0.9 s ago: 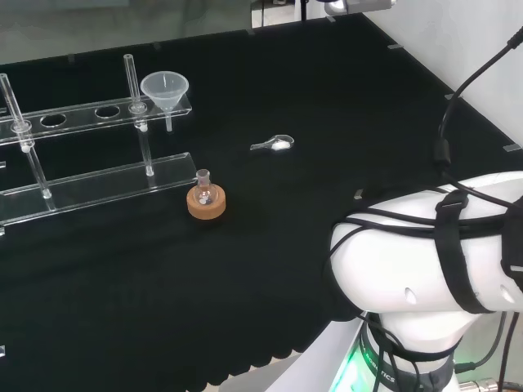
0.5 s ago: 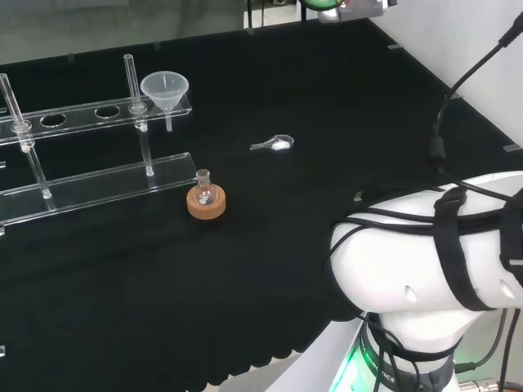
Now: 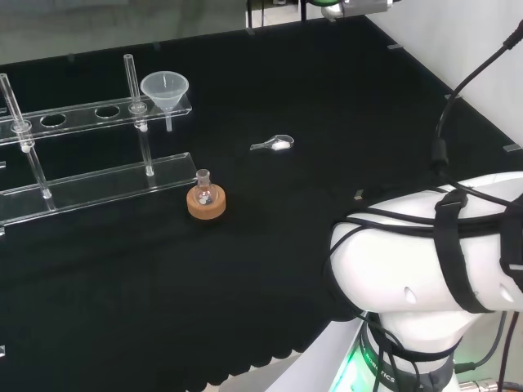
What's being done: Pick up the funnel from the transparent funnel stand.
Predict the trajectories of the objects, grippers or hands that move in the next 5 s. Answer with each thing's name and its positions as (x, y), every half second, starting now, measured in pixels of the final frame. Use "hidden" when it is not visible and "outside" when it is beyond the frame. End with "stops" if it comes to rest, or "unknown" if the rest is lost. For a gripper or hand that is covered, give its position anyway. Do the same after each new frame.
robot's hand: outside outside outside (201, 14) (170, 35) (151, 47) (148, 67) (143, 81) (148, 86) (156, 87) (159, 91)

